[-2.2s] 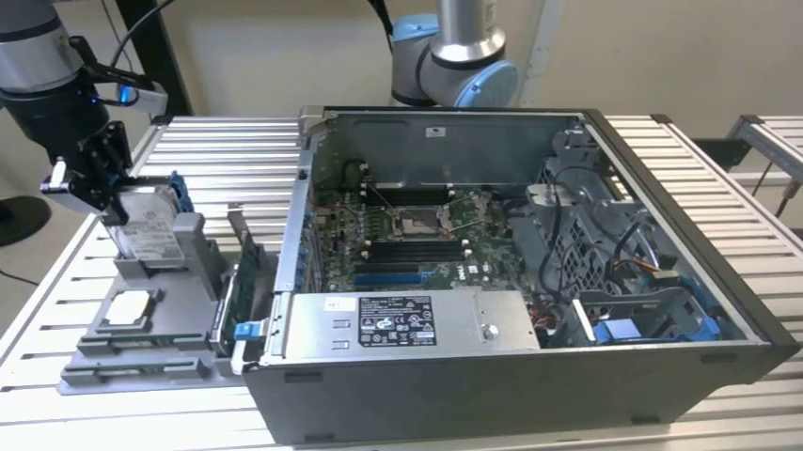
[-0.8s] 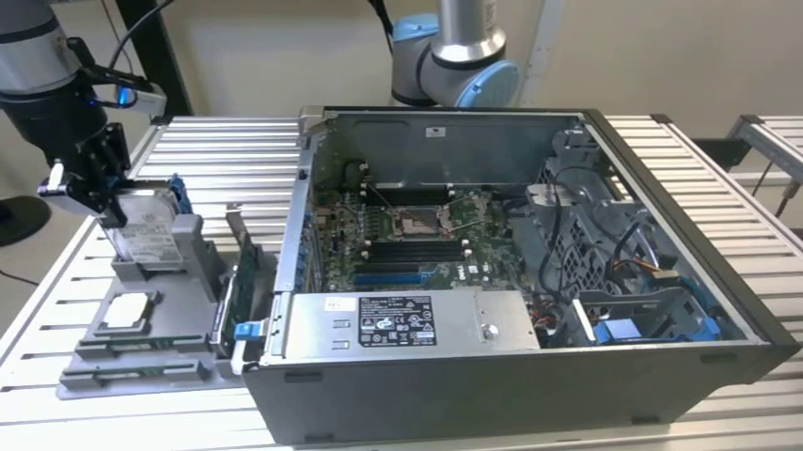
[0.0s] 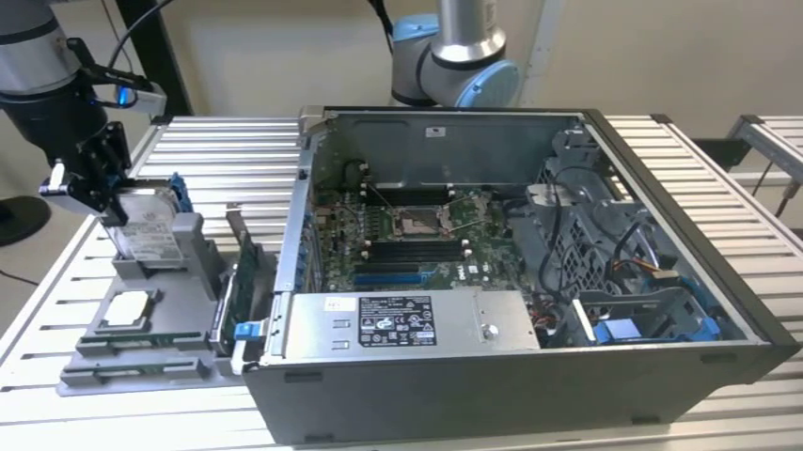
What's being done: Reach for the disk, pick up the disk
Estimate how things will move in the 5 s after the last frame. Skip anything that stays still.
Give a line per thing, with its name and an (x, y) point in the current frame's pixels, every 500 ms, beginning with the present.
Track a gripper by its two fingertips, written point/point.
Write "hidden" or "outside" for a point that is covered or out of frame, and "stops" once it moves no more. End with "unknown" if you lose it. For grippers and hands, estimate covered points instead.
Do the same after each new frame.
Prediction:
hard disk in blue caddy: (156, 225) (156, 225) (155, 225) (155, 225) (152, 219) (148, 210) (144, 202) (140, 192) (134, 181) (129, 170) (124, 160)
black robot gripper: (115, 225)/(122, 215) (115, 225)/(122, 215) (115, 225)/(121, 215) (114, 225)/(121, 215) (111, 219)/(118, 209) (106, 210)/(113, 200) (101, 201)/(108, 191) (95, 190)/(103, 180) (87, 178)/(96, 168) (80, 166)/(89, 156) (74, 156)/(83, 146)

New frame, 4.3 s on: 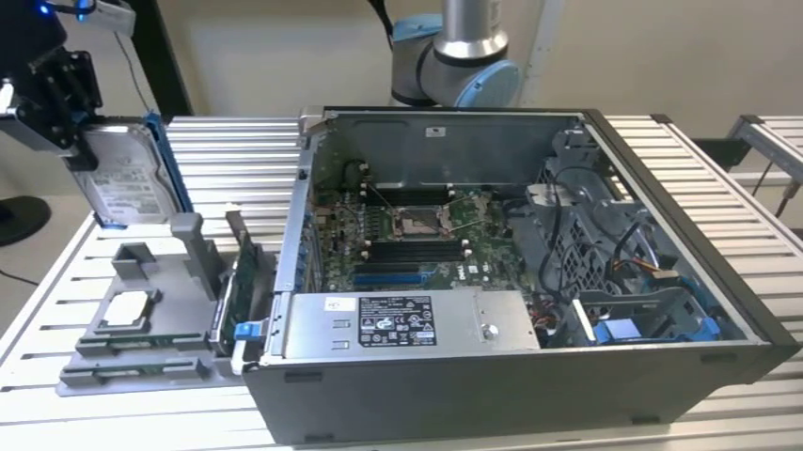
hard disk in blue caddy: (130, 174) (126, 164) (121, 154) (116, 144) (110, 134) (103, 119) (96, 105) (89, 92) (84, 80) (77, 65) (69, 50)
black robot gripper: (83, 170)/(92, 160) (77, 160)/(86, 150) (70, 149)/(80, 140) (64, 139)/(74, 130) (57, 127)/(67, 119) (48, 113)/(58, 104) (38, 98)/(50, 90) (30, 84)/(41, 76) (24, 74)/(35, 65) (15, 58)/(27, 50) (6, 42)/(19, 35)

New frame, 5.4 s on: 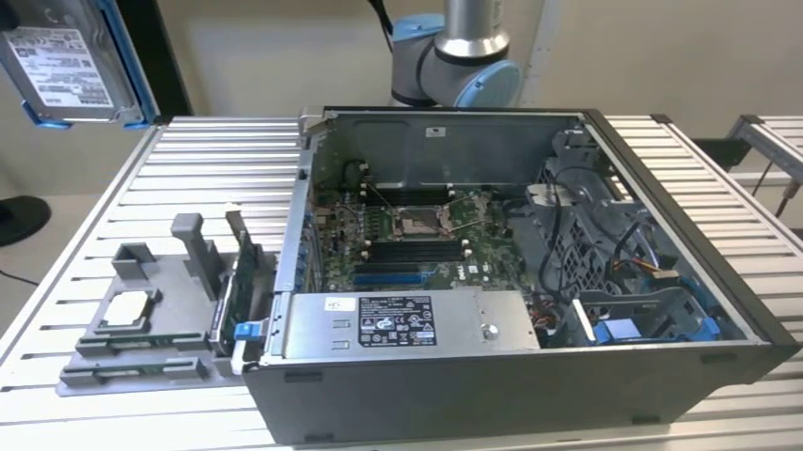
hard disk in blue caddy: (63, 39) (58, 29) (55, 24) (55, 24) (57, 24) (67, 24) (82, 24) (103, 24) (124, 25) (145, 25) (166, 25)
black robot gripper: (0, 30)/(13, 23) (0, 19)/(7, 12) (0, 13)/(4, 6) (0, 13)/(4, 6) (0, 13)/(6, 6) (8, 13)/(16, 6) (20, 14)/(31, 6) (43, 14)/(54, 7) (66, 15)/(76, 7) (89, 15)/(98, 7) (113, 15)/(121, 8)

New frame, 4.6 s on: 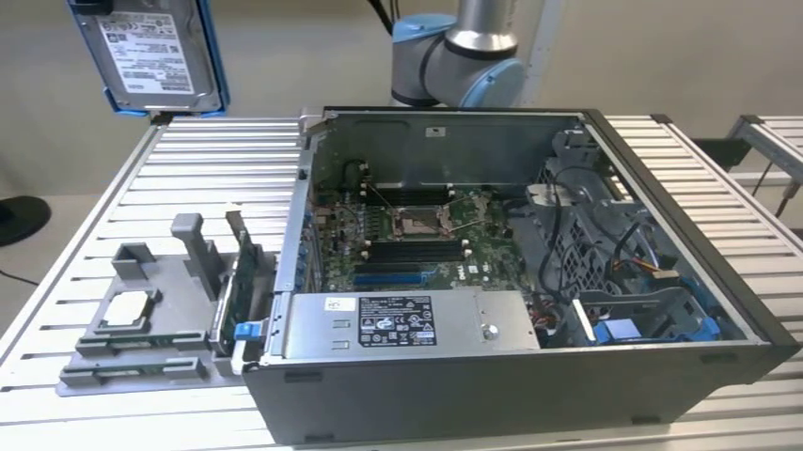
hard disk in blue caddy: (149, 25) (170, 25) (191, 26) (212, 26) (233, 26) (255, 26) (275, 26) (296, 26) (318, 27) (340, 27) (363, 27)
black robot gripper: (94, 15)/(103, 8) (117, 15)/(125, 8) (141, 16)/(147, 8) (164, 16)/(170, 8) (187, 16)/(192, 9) (210, 17)/(214, 9) (232, 18)/(236, 10) (255, 18)/(259, 10) (279, 18)/(282, 10) (303, 18)/(306, 11) (328, 18)/(329, 11)

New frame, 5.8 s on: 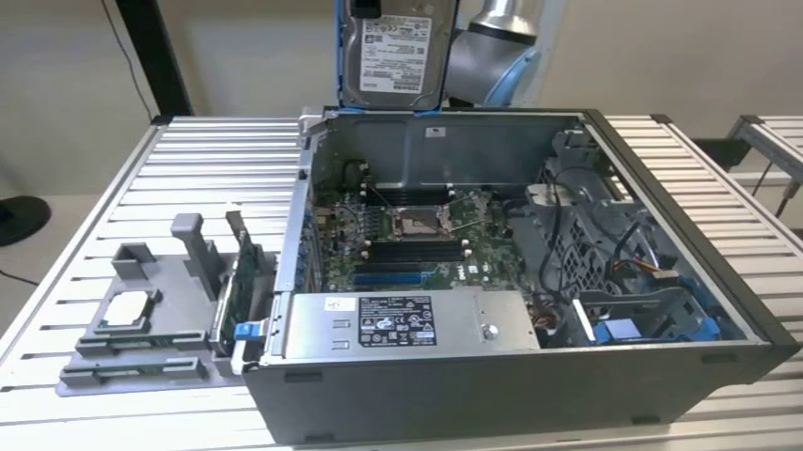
hard disk in blue caddy: (399, 28) (419, 28) (438, 29) (458, 30) (478, 30) (497, 31) (516, 33) (533, 36) (548, 39) (562, 44) (575, 49)
black robot gripper: (366, 19)/(366, 11) (387, 19)/(387, 11) (408, 19)/(407, 11) (431, 19)/(429, 12) (453, 20)/(450, 13) (473, 21)/(469, 14) (493, 23)/(489, 16) (512, 26)/(507, 19) (527, 29)/(521, 22) (541, 34)/(535, 26) (555, 38)/(549, 29)

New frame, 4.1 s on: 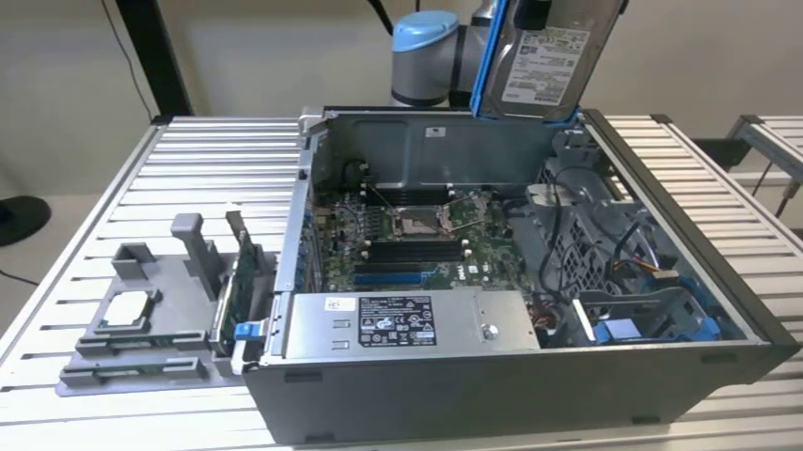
hard disk in blue caddy: (551, 40) (564, 45) (578, 50) (590, 55) (602, 62) (613, 69) (625, 77) (637, 86) (650, 95) (662, 105) (675, 116)
black robot gripper: (529, 30)/(524, 23) (543, 34)/(538, 26) (557, 39)/(551, 30) (571, 44)/(564, 35) (583, 49)/(576, 41) (595, 55)/(588, 47) (609, 63)/(601, 54) (624, 72)/(615, 63) (639, 82)/(630, 72) (654, 91)/(644, 81) (671, 102)/(660, 92)

